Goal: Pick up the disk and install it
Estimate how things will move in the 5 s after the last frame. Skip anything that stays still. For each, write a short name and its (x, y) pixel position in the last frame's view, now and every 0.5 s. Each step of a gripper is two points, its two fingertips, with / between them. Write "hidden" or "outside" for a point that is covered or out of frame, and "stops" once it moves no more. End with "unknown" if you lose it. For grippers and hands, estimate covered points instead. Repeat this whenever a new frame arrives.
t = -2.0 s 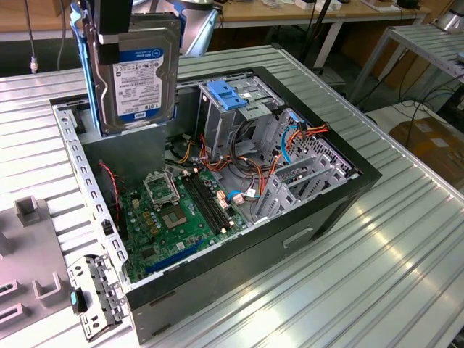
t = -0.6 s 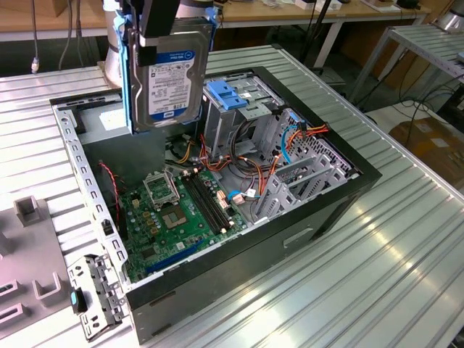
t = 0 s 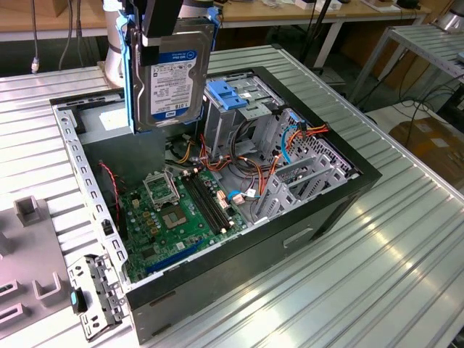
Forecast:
hard disk in blue caddy: (168, 73) (168, 73) (169, 74) (171, 76) (173, 77) (175, 78) (179, 80) (184, 79) (187, 79) stops
gripper: (142, 52)/(151, 64) (142, 52)/(151, 64) (142, 52)/(151, 65) (144, 55)/(153, 67) (146, 57)/(155, 70) (147, 58)/(156, 71) (152, 59)/(161, 72) (159, 58)/(168, 71) (163, 58)/(173, 70) stops

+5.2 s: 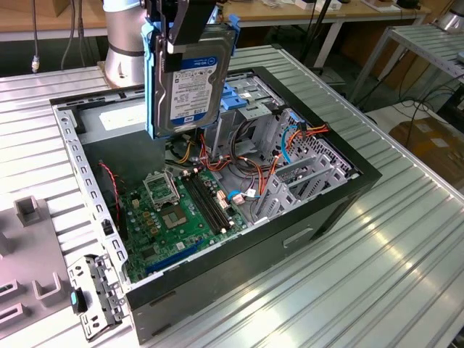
hard disk in blue caddy: (189, 78) (191, 80) (195, 86) (199, 92) (201, 94) (203, 94) (210, 94) (219, 94) (229, 94) (235, 96) (238, 99)
gripper: (164, 58)/(173, 70) (165, 60)/(175, 73) (169, 65)/(179, 78) (174, 72)/(185, 85) (176, 73)/(186, 87) (176, 73)/(187, 87) (187, 71)/(198, 85) (203, 69)/(214, 82) (208, 71)/(220, 84) (214, 77)/(225, 90) (221, 84)/(233, 97)

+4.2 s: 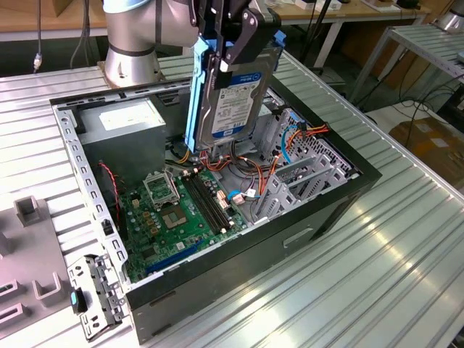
hard disk in blue caddy: (233, 94) (236, 97) (239, 100) (242, 103) (244, 106) (247, 107) (257, 110) (267, 109) (271, 108) (271, 108) (276, 113)
gripper: (211, 74)/(222, 87) (217, 81)/(229, 94) (221, 84)/(233, 97) (221, 84)/(233, 97) (221, 84)/(233, 97) (223, 85)/(235, 99) (232, 89)/(245, 103) (247, 87)/(260, 100) (251, 87)/(264, 100) (251, 87)/(264, 100) (254, 89)/(267, 102)

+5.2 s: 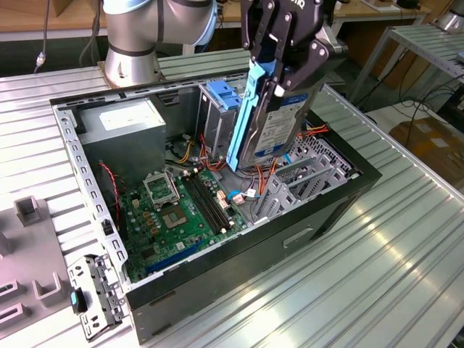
hard disk in blue caddy: (278, 115) (287, 117) (298, 120) (308, 123) (318, 124) (322, 127) (322, 132) (320, 134) (319, 137) (317, 141) (316, 143)
gripper: (258, 94)/(272, 107) (269, 98)/(283, 112) (281, 97)/(295, 110) (295, 105)/(309, 118) (309, 104)/(323, 117) (312, 107)/(325, 120) (312, 113)/(325, 126) (311, 115)/(324, 128) (310, 117)/(323, 130) (309, 121)/(322, 133) (307, 125)/(320, 137)

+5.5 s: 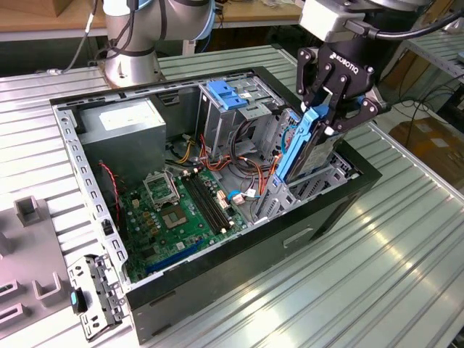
hard disk in blue caddy: (315, 146) (313, 149) (310, 153) (308, 156) (307, 159) (305, 162) (303, 166) (297, 174) (289, 185) stops
gripper: (306, 128)/(319, 140) (305, 131)/(317, 144) (303, 136)/(315, 148) (302, 141)/(313, 153) (300, 146)/(311, 158) (298, 151)/(309, 163) (298, 152)/(309, 164) (298, 152)/(309, 164) (296, 150)/(310, 165) (298, 152)/(308, 163) (303, 158)/(303, 158)

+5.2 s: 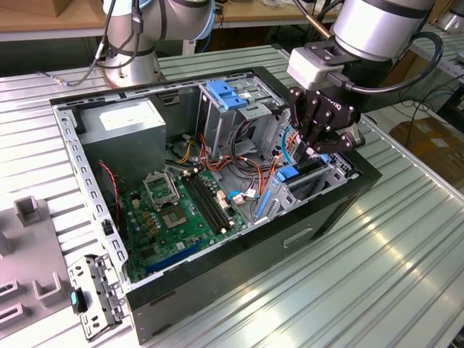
gripper: (303, 158)/(303, 158) (303, 158)/(303, 158) (303, 158)/(303, 158) (304, 157)/(304, 158) (311, 155)/(311, 155) (315, 153)/(315, 153) (317, 150)/(317, 150) (322, 147)/(322, 148) (325, 145)/(325, 145) stops

